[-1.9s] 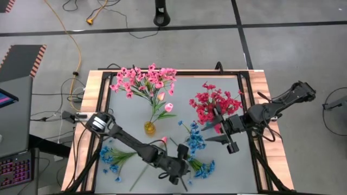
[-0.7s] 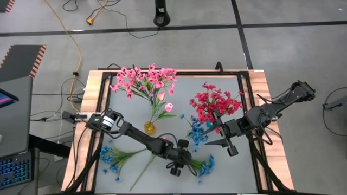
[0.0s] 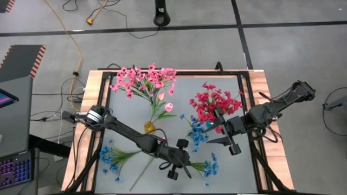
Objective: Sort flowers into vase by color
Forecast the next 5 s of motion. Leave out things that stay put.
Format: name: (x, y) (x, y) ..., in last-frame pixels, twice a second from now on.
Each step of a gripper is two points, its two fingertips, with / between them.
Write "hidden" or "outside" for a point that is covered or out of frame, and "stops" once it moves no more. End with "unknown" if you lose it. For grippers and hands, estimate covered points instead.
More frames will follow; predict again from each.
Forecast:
blue flower bunch: (200, 166) (200, 167) (195, 155) (180, 133) (183, 122) (191, 125) (197, 125) (200, 125) (200, 124) (197, 124) (194, 129)
robot's left gripper: (190, 164)/(190, 165) (186, 163)/(186, 163) (185, 155)/(185, 155) (181, 135)/(181, 135) (182, 128)/(182, 128) (193, 131)/(193, 131) (196, 129)/(196, 129) (198, 129)/(198, 129) (198, 126)/(199, 129) (192, 121)/(196, 130) (183, 124)/(189, 134)

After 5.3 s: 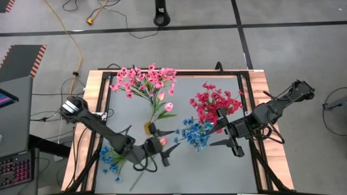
pink tulip: (151, 159) (151, 159) (151, 159) (151, 159) (151, 159) (152, 156) (152, 152) (150, 137) (152, 125) (157, 118) (158, 113)
robot's left gripper: (176, 131)/(181, 142) (162, 139)/(165, 150) (157, 146)/(160, 155) (157, 144)/(161, 152) (159, 148)/(160, 150) (165, 154)/(165, 154) (166, 155)/(166, 155) (157, 128)/(157, 128) (158, 112)/(158, 112) (175, 108)/(175, 108) (163, 104)/(163, 104)
robot's right gripper: (211, 145)/(207, 135) (211, 145)/(207, 135) (211, 145)/(207, 135) (224, 125)/(221, 115) (237, 103)/(237, 99) (229, 100)/(229, 99) (230, 102)/(230, 101) (227, 100)/(227, 99) stops

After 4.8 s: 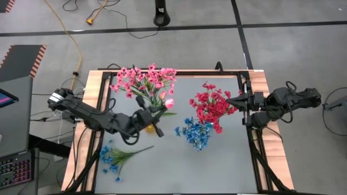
pink tulip: (160, 114) (155, 111) (153, 109) (152, 113) (152, 122) (152, 126) stops
robot's left gripper: (169, 105)/(169, 105) (159, 104)/(159, 104) (153, 99)/(155, 101) (146, 101)/(152, 107) (142, 109)/(147, 115) (137, 113)/(142, 119) (130, 131)/(132, 139) (143, 159)/(143, 167) (127, 155)/(129, 161) (125, 153)/(128, 159) (125, 155)/(126, 157)

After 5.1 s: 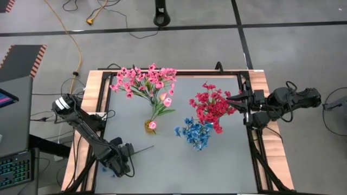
blue flower bunch: (119, 159) (124, 170) (138, 167) (145, 170) (150, 173) (150, 173) (150, 173) (150, 172) (155, 173) (170, 164) (176, 129)
robot's left gripper: (126, 157)/(126, 158) (131, 169)/(131, 169) (146, 165)/(146, 166) (159, 167)/(159, 167) (162, 166)/(163, 166) (163, 166)/(163, 166) (163, 165)/(163, 165) (165, 160)/(166, 164) (166, 156)/(164, 164) (155, 132)/(154, 140) (159, 124)/(159, 133)
robot's right gripper: (226, 102)/(226, 99) (214, 111)/(214, 101) (210, 130)/(209, 118) (191, 150)/(189, 141) (177, 156)/(175, 148) (174, 151)/(173, 146) (174, 149)/(174, 148) (175, 151)/(175, 150) (182, 152)/(181, 151) (198, 151)/(198, 149) (210, 124)/(210, 123)

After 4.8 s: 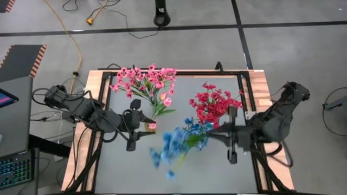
blue flower bunch: (177, 146) (173, 104) (169, 97) (165, 98) (163, 98) (163, 100) (165, 104) (171, 110) (175, 119) (178, 131) (181, 138)
robot's left gripper: (156, 123)/(155, 132) (171, 129)/(171, 137) (186, 125)/(188, 132) (188, 105)/(191, 112) (187, 99)/(190, 107) (188, 97)/(191, 104) (190, 100)/(190, 101) (192, 105)/(192, 106) (194, 124)/(194, 124) (189, 144)/(189, 145) (192, 142)/(192, 143)
robot's right gripper: (207, 135)/(207, 133) (205, 112)/(205, 110) (201, 105)/(201, 104) (196, 108)/(196, 106) (193, 106)/(193, 105) (193, 106)/(193, 104) (193, 107)/(193, 104) (208, 112)/(209, 101) (224, 114)/(224, 109) (221, 122)/(221, 121) (217, 125)/(217, 125)

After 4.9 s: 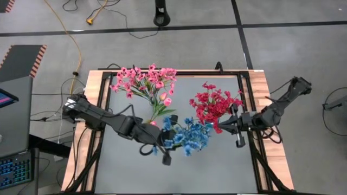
blue flower bunch: (181, 138) (184, 138) (187, 138) (189, 138) (189, 138) (189, 137) (190, 136) (190, 135) (193, 134) stops
robot's left gripper: (190, 143)/(190, 143) (195, 141)/(195, 141) (195, 137)/(195, 138) (195, 137)/(195, 137) (195, 137)/(195, 137) (195, 137)/(195, 137) (195, 136)/(195, 137) (195, 135)/(195, 136) (197, 136)/(197, 136) (196, 134)/(196, 134) (193, 132)/(193, 133)
robot's right gripper: (217, 125)/(217, 124) (215, 128)/(215, 127) (213, 130)/(213, 130) (208, 131)/(208, 130) (208, 128)/(208, 127) (210, 132)/(210, 132) (214, 129)/(214, 128) (217, 127)/(217, 126) stops

